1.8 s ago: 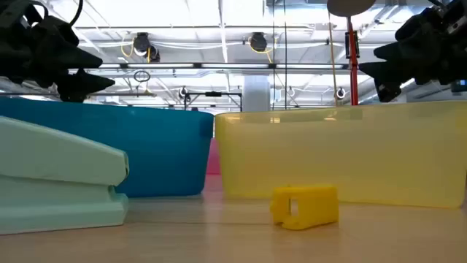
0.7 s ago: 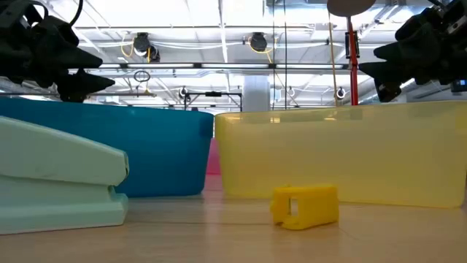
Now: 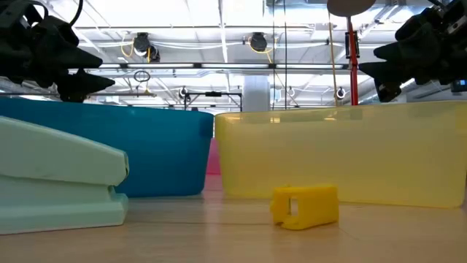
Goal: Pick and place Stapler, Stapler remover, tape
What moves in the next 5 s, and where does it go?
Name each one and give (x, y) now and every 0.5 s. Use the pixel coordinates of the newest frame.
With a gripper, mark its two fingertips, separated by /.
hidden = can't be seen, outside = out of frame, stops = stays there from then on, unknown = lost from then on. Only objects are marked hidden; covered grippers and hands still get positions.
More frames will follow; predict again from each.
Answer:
robot's left gripper: (114, 82)/(103, 63) (114, 82)/(103, 63) (114, 81)/(103, 63) outside outside outside outside outside outside outside outside
robot's right gripper: (371, 58)/(361, 71) (366, 59)/(358, 72) (365, 52)/(359, 70) (359, 57)/(355, 74) stops

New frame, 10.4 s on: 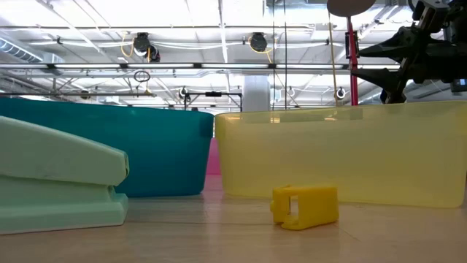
dark tape roll: hidden hidden (48, 50) (153, 46) (185, 58) (211, 85) (223, 112) hidden hidden hidden hidden
robot's left gripper: outside outside (68, 72)/(90, 56) (185, 56)/(195, 40) (194, 70)/(203, 59) (218, 90)/(229, 83) (224, 138)/(236, 133) (222, 144)/(234, 140) (212, 150)/(226, 146) (216, 144)/(230, 140) (214, 83)/(225, 75)

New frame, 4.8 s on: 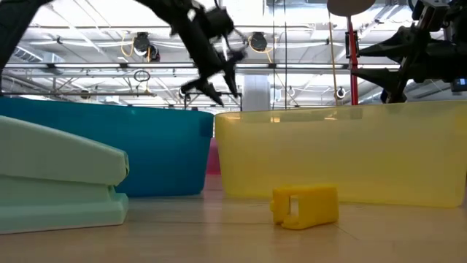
robot's left gripper: (224, 105)/(238, 98) (202, 51)/(213, 40) outside outside (29, 23)/outside outside (21, 112)/outside (50, 116)/(29, 82) (40, 114)/(5, 62) (37, 117)/outside (55, 117)/(11, 56)

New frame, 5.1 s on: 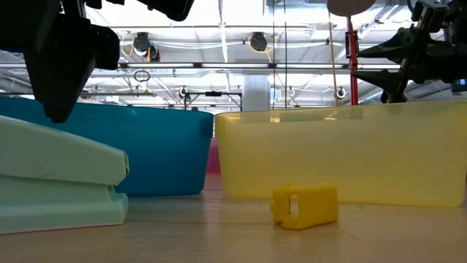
mint green stapler: (53, 177) (53, 177) (53, 177) (53, 177) (71, 145) (124, 3) (215, 15) (233, 63) hidden hidden hidden
robot's left gripper: (53, 117)/(6, 55) (3, 153)/outside (16, 161)/outside outside (6, 167)/outside (108, 3)/outside (224, 15)/(234, 3) (240, 77)/(249, 71) (243, 132)/(252, 128) (228, 142)/(237, 139) (228, 143)/(238, 140)
robot's right gripper: (356, 61)/(354, 77) (356, 61)/(354, 77) (356, 60)/(354, 77) (356, 61)/(354, 77) (356, 61)/(354, 77) (356, 61)/(354, 77) (357, 42)/(353, 59) (358, 41)/(352, 56) (357, 44)/(352, 59) (357, 48)/(352, 63) (357, 48)/(352, 63)

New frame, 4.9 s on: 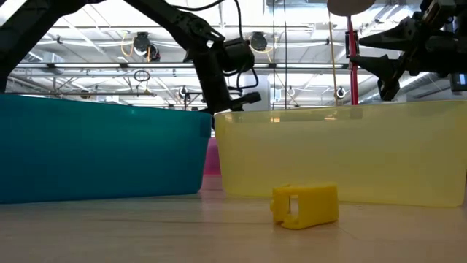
robot's left gripper: (228, 143)/(238, 140) (229, 142)/(238, 139) (232, 152)/(242, 149) (236, 151)/(246, 148) (241, 150)/(257, 142) (250, 140)/(265, 130) (225, 87)/(240, 74) (74, 37)/(95, 32) outside outside outside

